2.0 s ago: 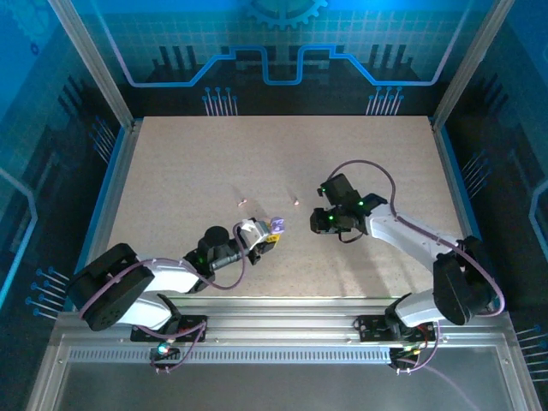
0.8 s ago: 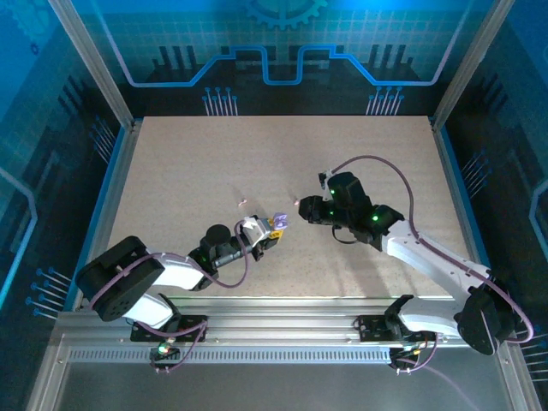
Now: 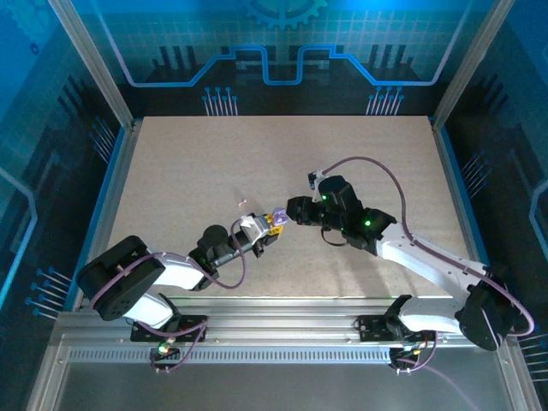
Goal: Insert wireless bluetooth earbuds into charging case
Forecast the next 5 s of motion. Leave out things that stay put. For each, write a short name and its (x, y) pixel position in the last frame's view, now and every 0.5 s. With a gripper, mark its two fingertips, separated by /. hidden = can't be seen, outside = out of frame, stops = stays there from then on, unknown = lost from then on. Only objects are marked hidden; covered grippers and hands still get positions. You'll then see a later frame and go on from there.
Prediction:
robot's right gripper: (289, 205)/(293, 206) (284, 209)/(289, 210) (282, 209)/(288, 211) (284, 207)/(294, 209) (294, 207)/(307, 204) (307, 232)/(317, 210) (297, 237)/(300, 213) (289, 234)/(287, 211) (292, 234)/(290, 215) (297, 229)/(295, 212) (290, 230)/(288, 217)

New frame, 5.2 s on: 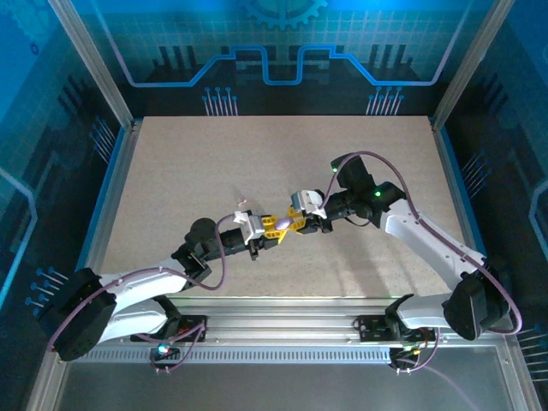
purple earbud charging case: (283, 223) (288, 221) (311, 213) (336, 211) (346, 211) (347, 212) (347, 212) (347, 212) (347, 212) hidden hidden
robot's left gripper: (284, 224)/(286, 229) (278, 212)/(288, 236) (273, 208)/(287, 232) (273, 208)/(287, 230) (275, 208)/(290, 229) (276, 207)/(291, 227) (277, 207)/(292, 227) (275, 204)/(291, 221) (256, 202)/(277, 209) (239, 208)/(257, 217) (252, 209)/(255, 229)
robot's right gripper: (289, 227)/(288, 220) (293, 221)/(293, 217) (319, 209)/(319, 206) (344, 212)/(345, 210) (348, 211)/(350, 209) (350, 215)/(352, 211) (350, 213)/(355, 208) (351, 207)/(358, 201) (339, 203)/(348, 196) (315, 229)/(326, 223) (319, 224)/(331, 219)

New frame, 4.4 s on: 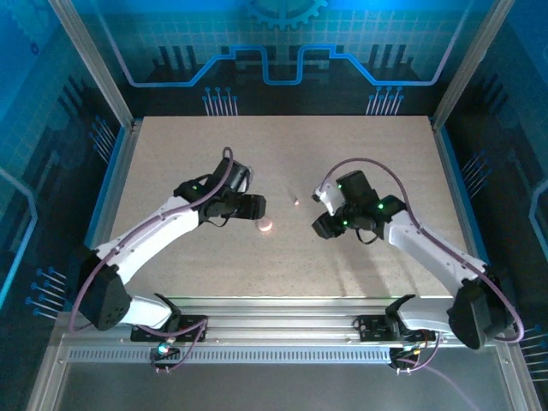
pink earbud charging case: (265, 224) (265, 224) (265, 224) (265, 224) (265, 224) (267, 225) (276, 228) (287, 234) (290, 233) (290, 232) (293, 230)
robot's left gripper: (237, 206)/(258, 211) (247, 205)/(255, 224) (260, 208)/(259, 229) (263, 213)/(260, 234) (264, 217)/(262, 236) (264, 217)/(263, 229) (275, 223)/(274, 237) (285, 231)/(285, 245) (287, 228)/(289, 243) stops
robot's right gripper: (317, 226)/(327, 218) (320, 226)/(332, 221) (317, 220)/(329, 216) (315, 218)/(327, 214) (312, 220)/(323, 214) (311, 221)/(322, 215) (323, 222)/(334, 221) (306, 230)/(317, 234) (298, 234)/(307, 237) (289, 229)/(296, 231) (289, 229)/(295, 231)

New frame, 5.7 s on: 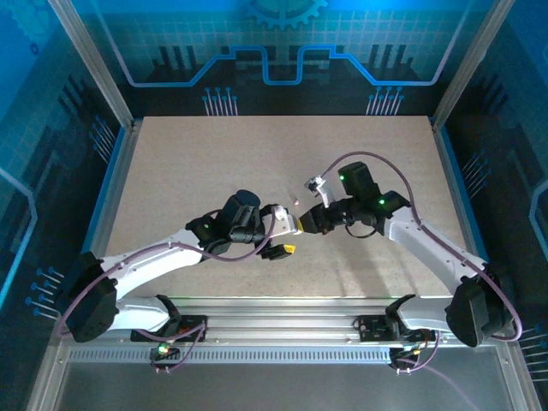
robot's left gripper: (287, 220)/(291, 248) (280, 217)/(284, 242) (284, 225)/(285, 244) (285, 227)/(286, 242) (286, 235)/(287, 241) (287, 233)/(287, 239) (287, 231)/(288, 242) (288, 231)/(289, 246) (288, 236)/(288, 245) stops
robot's right gripper: (298, 224)/(300, 223) (305, 228)/(305, 224) (298, 238)/(298, 232) (295, 236)/(295, 230) (294, 236)/(293, 230) (300, 239)/(299, 225) (298, 236)/(297, 230) (297, 235)/(296, 230) (296, 237)/(295, 233) (297, 239)/(295, 223) (297, 234)/(297, 219)

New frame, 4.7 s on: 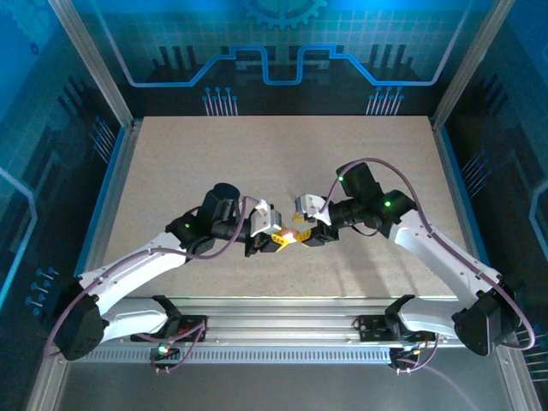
pink earbud charging case: (289, 235) (289, 234) (289, 233) (275, 223) (247, 203) (219, 191) (197, 189) (192, 194) stops
pink wireless earbud: (242, 203) (242, 203) (242, 203) hidden hidden (242, 203) (242, 203) (242, 203) (242, 203) (242, 204) (253, 214)
robot's left gripper: (287, 237)/(287, 243) (287, 238)/(287, 243) (287, 236)/(287, 242) (269, 222)/(270, 227) (244, 207)/(247, 210) (214, 193)/(218, 195) (195, 192)/(199, 193) (194, 198)/(199, 198) stops
robot's right gripper: (296, 237)/(295, 222) (302, 218)/(305, 204) (306, 214)/(309, 201) (307, 212)/(311, 200) (294, 202)/(300, 191) (279, 183)/(290, 181) (257, 182)/(267, 187) (246, 200)/(253, 207) (245, 200)/(251, 206) stops

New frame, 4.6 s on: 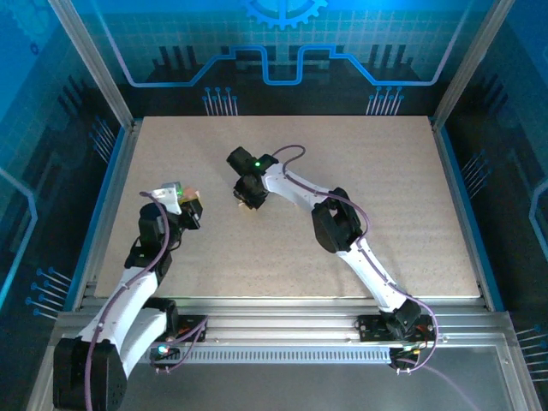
pink earbud charging case: (190, 196) (190, 196) (190, 196) (190, 196) (191, 196) (191, 196) (191, 196) (191, 196) (193, 197) (213, 201) (236, 205)
pink wireless earbud: (242, 204) (256, 217) (270, 230) (277, 236) (279, 238) (280, 239) (280, 239) (281, 241) (281, 241) (287, 236) (295, 229)
robot's left gripper: (192, 200)/(196, 200) (192, 200)/(196, 200) (192, 201)/(197, 201) (193, 201)/(197, 201) (193, 201)/(197, 201) (193, 201)/(197, 201) (193, 201)/(197, 201) (193, 201)/(197, 201) (193, 201)/(197, 201) (213, 203)/(217, 203) (249, 211)/(252, 214)
robot's right gripper: (244, 200)/(248, 204) (249, 204)/(252, 207) (271, 228)/(275, 230) (279, 237)/(287, 239) (278, 231)/(285, 234) (278, 231)/(285, 235) (279, 234)/(286, 237) (279, 235)/(286, 238) (281, 236)/(285, 238) (287, 236)/(291, 238) (300, 209)/(304, 212)

